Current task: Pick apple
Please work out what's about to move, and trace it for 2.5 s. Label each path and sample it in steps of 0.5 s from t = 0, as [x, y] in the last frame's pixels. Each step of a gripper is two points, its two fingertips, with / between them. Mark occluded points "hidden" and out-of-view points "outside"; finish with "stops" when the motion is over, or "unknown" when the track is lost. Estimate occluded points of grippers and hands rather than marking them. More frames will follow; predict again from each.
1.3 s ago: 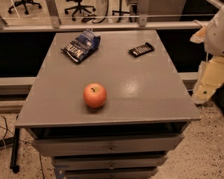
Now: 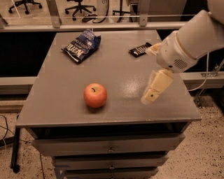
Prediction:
red apple: [95, 95] [95, 95] [95, 95] [95, 95] [94, 91] [93, 93]
robot gripper: [144, 102]/[147, 51] [117, 104]/[123, 57] [101, 107]/[109, 63] [97, 106]/[105, 69] [92, 99]/[97, 78] [91, 101]/[96, 80]

